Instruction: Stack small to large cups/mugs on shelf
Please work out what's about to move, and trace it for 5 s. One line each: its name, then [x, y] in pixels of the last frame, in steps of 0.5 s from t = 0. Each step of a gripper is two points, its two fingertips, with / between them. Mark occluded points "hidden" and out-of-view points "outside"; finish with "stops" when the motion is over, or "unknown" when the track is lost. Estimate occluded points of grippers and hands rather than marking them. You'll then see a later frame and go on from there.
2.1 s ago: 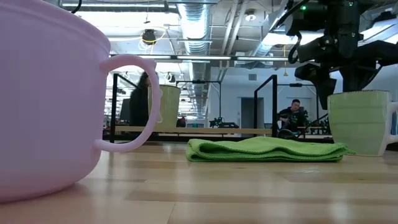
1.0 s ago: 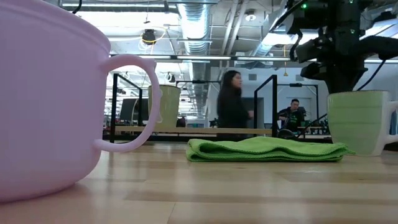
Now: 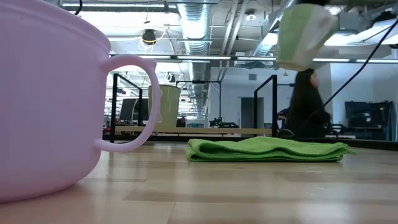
green and white striped mug: [303, 37] [259, 54] [223, 62] [210, 84] [206, 95] [204, 101] [203, 103] [203, 108] stops
robot's right gripper: [298, 34]/[298, 34] [258, 48]/[258, 49] [225, 55]/[225, 55] [218, 75]/[218, 75] [210, 91]/[210, 91] [210, 92]/[210, 92] [210, 92]/[210, 92] [208, 98]/[208, 98] stops

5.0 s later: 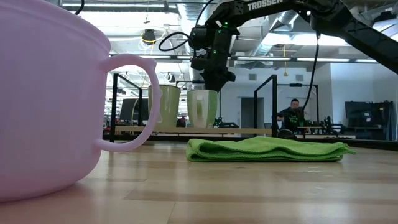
robot's left gripper: [105, 82]/[105, 75] [105, 82]/[105, 75] [105, 81]/[105, 74] [105, 81]/[105, 74] [105, 81]/[105, 74] [105, 68]/[102, 60] [104, 56]/[101, 47] [104, 54]/[100, 46] [102, 42]/[94, 33] outside outside
robot's right gripper: [207, 98]/[211, 99] [208, 99]/[213, 99] [208, 97]/[214, 97] [209, 74]/[215, 75] [219, 18]/[225, 22] outside [265, 3]/[267, 9] [287, 29]/[282, 39] [300, 50]/[292, 59] [301, 54]/[293, 64] [296, 60]/[289, 68]

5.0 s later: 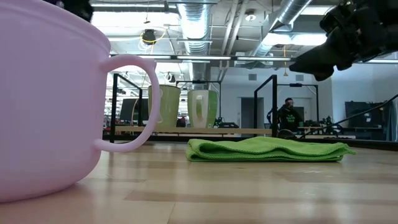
pink plastic mug: [49, 100] [49, 100] [49, 100] [49, 100] [49, 100] [49, 100] [49, 100] [49, 100] [50, 100] [57, 100] [63, 100]
robot's left gripper: outside outside outside outside outside outside outside/[1, 14] outside/[9, 37] outside/[15, 45] [7, 59]/[51, 44] [0, 57]/[42, 46]
robot's right gripper: [295, 61]/[289, 68] [294, 79]/[290, 84] [296, 83]/[293, 89] [302, 94]/[298, 98] [305, 97]/[300, 101] [307, 102]/[302, 106] [309, 105]/[303, 108] [309, 105]/[303, 108] [309, 105]/[303, 108] [309, 105]/[303, 108] [312, 109]/[306, 111]

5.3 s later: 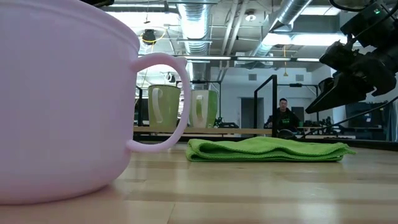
pink plastic mug: [67, 100] [67, 84] [134, 65] [181, 44] [194, 44] [195, 43] [197, 50] [199, 58] [203, 70] [207, 81] [211, 110]
robot's left gripper: [6, 62]/[33, 55] [12, 76]/[13, 75] [112, 70]/[113, 70] [168, 51]/[168, 51] [190, 51]/[190, 51] [192, 48]/[192, 48] [189, 57]/[189, 57] [208, 64]/[208, 64] [229, 72]/[229, 72] [224, 81]/[224, 81] [217, 101]/[217, 101]
robot's right gripper: [312, 110]/[306, 112] [312, 110]/[306, 112] [312, 110]/[306, 112] [311, 109]/[306, 112] [307, 110]/[304, 112] [298, 98]/[298, 102] [295, 96]/[297, 100] [295, 97]/[297, 101] [301, 107]/[303, 110] [303, 109]/[305, 112] [304, 110]/[306, 113]

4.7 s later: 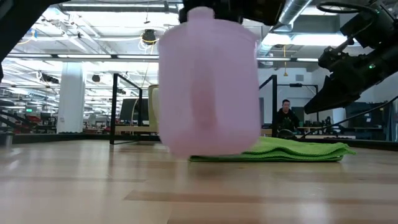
pink plastic mug: [208, 86] [212, 111] stops
robot's left gripper: [216, 91]/[216, 91] [216, 103]/[216, 103] [218, 104]/[218, 103] [211, 105]/[211, 98] [202, 93]/[203, 81] [201, 53]/[201, 39] outside outside [106, 23]/[105, 15] [96, 41]/[94, 32] [95, 46]/[92, 38]
robot's right gripper: [304, 110]/[305, 113] [304, 110]/[306, 113] [305, 111]/[306, 114] [305, 111]/[306, 114] [306, 113]/[307, 115] [307, 114]/[308, 116] [299, 99]/[299, 104] [295, 88]/[293, 94] [292, 50]/[287, 59] [279, 35]/[272, 46] [243, 11]/[237, 25]

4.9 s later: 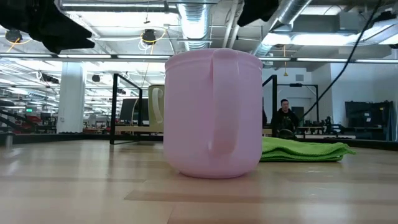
pink plastic mug: [213, 113] [213, 113] [213, 113] [213, 113] [215, 111] [219, 108] [219, 109] [218, 108] [218, 108] [218, 107] [213, 86]
robot's left gripper: [95, 44]/[92, 36] [92, 53]/[87, 44] [91, 54]/[85, 45] [90, 56]/[84, 48] [87, 62]/[81, 53] [87, 62]/[81, 53] [87, 62]/[81, 53] [86, 62]/[79, 53] stops
robot's right gripper: [247, 11]/[240, 25] [222, 23]/[215, 35] [217, 43]/[212, 56] [213, 58]/[208, 70] [212, 64]/[208, 73] [207, 73]/[204, 81] [210, 72]/[208, 81] [211, 84]/[209, 93] [211, 85]/[209, 92] [210, 85]/[208, 91] [205, 114]/[205, 114]

